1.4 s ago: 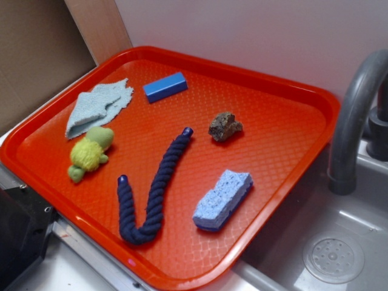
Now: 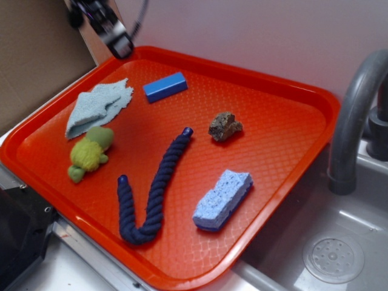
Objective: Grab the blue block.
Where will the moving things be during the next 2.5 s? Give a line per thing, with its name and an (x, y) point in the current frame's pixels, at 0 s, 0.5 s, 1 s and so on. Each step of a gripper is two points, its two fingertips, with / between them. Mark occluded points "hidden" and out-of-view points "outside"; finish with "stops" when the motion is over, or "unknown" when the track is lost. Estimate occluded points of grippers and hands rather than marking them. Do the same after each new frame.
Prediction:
blue block: (166, 87) (166, 87) (164, 88) (155, 83) (126, 57) (116, 34)
robot's right gripper: (112, 21)/(130, 45) (162, 59)/(179, 80) (170, 74)/(187, 93) (166, 84)/(179, 97) (134, 59)/(157, 70) (120, 13)/(146, 24)

